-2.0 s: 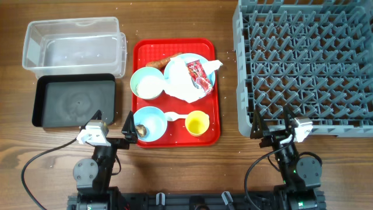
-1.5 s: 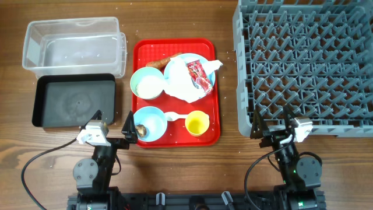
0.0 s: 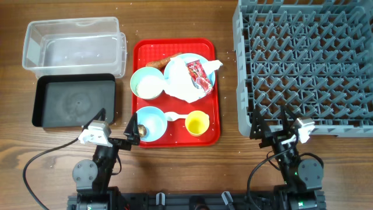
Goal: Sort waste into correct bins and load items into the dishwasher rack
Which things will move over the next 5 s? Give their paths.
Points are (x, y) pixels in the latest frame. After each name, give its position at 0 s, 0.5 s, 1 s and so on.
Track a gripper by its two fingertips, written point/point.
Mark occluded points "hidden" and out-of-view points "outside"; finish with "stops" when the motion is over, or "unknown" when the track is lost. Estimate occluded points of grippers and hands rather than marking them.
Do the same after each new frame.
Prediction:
light blue bowl: (150, 124) (150, 124) (150, 124) (150, 124) (150, 124) (150, 124) (149, 124) (146, 120) (135, 107) (85, 95) (67, 84)
brown food scrap: (140, 130) (140, 130) (140, 130) (140, 130) (140, 130) (140, 130) (140, 131) (139, 127) (131, 114) (84, 102) (66, 91)
robot's left gripper: (105, 109)/(134, 113) (113, 102)/(141, 112) (120, 85)/(146, 92) (138, 97)/(165, 104) (143, 104)/(170, 109) (147, 106)/(167, 106) (156, 122)/(169, 121) (163, 122)/(163, 122) (162, 103)/(162, 103) (93, 82)/(93, 82) (68, 73)/(68, 73)
robot's right gripper: (255, 110)/(280, 105) (247, 120)/(274, 102) (245, 111)/(274, 93) (239, 88)/(266, 83) (232, 81)/(256, 81) (235, 82)/(261, 84) (235, 84)/(261, 85) (236, 84)/(262, 85) stops

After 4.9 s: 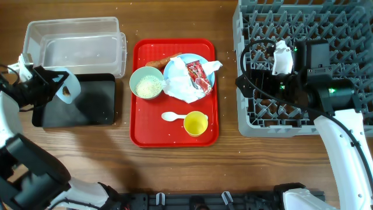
light blue bowl: (66, 85) (72, 79) (72, 85) (74, 82) (134, 110) (146, 125) stops
brown food scrap: (66, 91) hidden hidden (73, 120) hidden (71, 119) hidden hidden hidden (71, 119) (71, 119)
robot's left gripper: (68, 73)/(68, 73) (67, 72)/(67, 72) (63, 81)/(63, 81) (69, 74)/(69, 74) (149, 106)/(149, 106) (160, 124)/(162, 124) (161, 87)/(183, 93) (149, 89)/(163, 94) (155, 91)/(161, 93) (159, 89)/(159, 89) (158, 83)/(158, 83)
robot's right gripper: (237, 82)/(264, 83) (239, 83)/(266, 85) (239, 85)/(267, 87) (239, 85)/(267, 87) (240, 85)/(268, 87) (244, 87)/(273, 89) (246, 89)/(275, 92) stops

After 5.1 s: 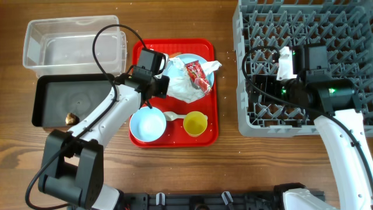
light green bowl: hidden hidden hidden (119, 81) (81, 85) (77, 86) (76, 87) (96, 75) (122, 81) (149, 91) (149, 91)
white rice: hidden hidden hidden hidden (77, 93) (74, 107) (73, 105) stops
robot's left gripper: (158, 83)/(158, 83) (154, 92)/(163, 96) (161, 96)/(161, 96) (135, 80)/(135, 80) (87, 74)/(87, 74) (71, 78)/(71, 78) (68, 78)/(68, 78) (83, 66)/(83, 66) (161, 81)/(161, 81) (158, 92)/(172, 95) (152, 27)/(178, 36)

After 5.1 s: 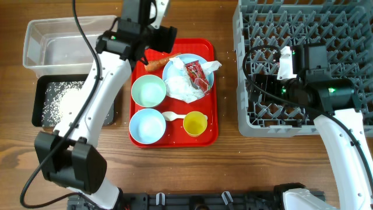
carrot: (163, 61) (163, 61) (162, 59) (162, 56) hidden (128, 41) hidden hidden (78, 89) stops
robot's left gripper: (147, 23)/(173, 34) (151, 49)/(165, 62) (145, 51)/(158, 63) (153, 58)/(158, 63) (145, 46)/(152, 48) (105, 78)/(115, 78) (81, 99)/(89, 95) (84, 97)/(87, 91) (85, 98)/(86, 91) (81, 96)/(85, 75) (85, 87)/(104, 74)

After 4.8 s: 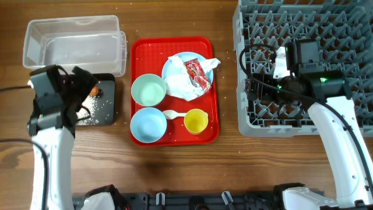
crumpled white napkin: (187, 79) (187, 79) (187, 79) (187, 79) (186, 74) (186, 68) (148, 44) (102, 37) (78, 55) stops
red wrapper: (197, 75) (197, 75) (197, 75) (197, 75) (194, 71) (191, 67) (152, 48) (107, 38) (91, 50) (96, 55) hidden
robot's left gripper: (73, 96)/(90, 74) (130, 71)/(159, 68) (177, 64)/(203, 58) (184, 77)/(208, 70) (192, 73)/(193, 72) (191, 69)/(191, 69) (158, 34)/(158, 34) (75, 11)/(75, 11) (67, 38)/(83, 27) (46, 29)/(72, 9) (121, 45)/(149, 39)

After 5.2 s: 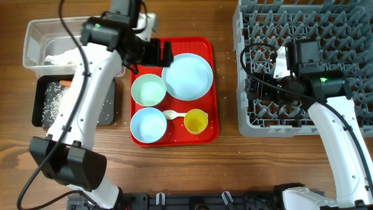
yellow cup: (196, 121) (196, 121) (196, 121) (196, 116) (197, 103) (198, 90) (203, 80) (215, 77) (255, 90) (264, 112) (259, 115)
robot's left gripper: (144, 59)/(173, 60) (151, 94)/(178, 96) (173, 113)/(194, 118) (183, 118)/(183, 118) (181, 94)/(181, 94) (181, 75)/(181, 75) (192, 80)/(192, 80) (191, 80)/(192, 81) (173, 79)/(175, 80) (179, 89)/(181, 89) (176, 88)/(179, 88)
robot's right gripper: (246, 89)/(275, 94) (246, 90)/(275, 94) (246, 89)/(275, 94) (246, 89)/(275, 94) (231, 83)/(254, 82) (215, 86)/(223, 70) (190, 94)/(195, 79) (200, 89)/(207, 78) (252, 94)/(271, 97) (256, 109)/(275, 114) (250, 98)/(279, 107)

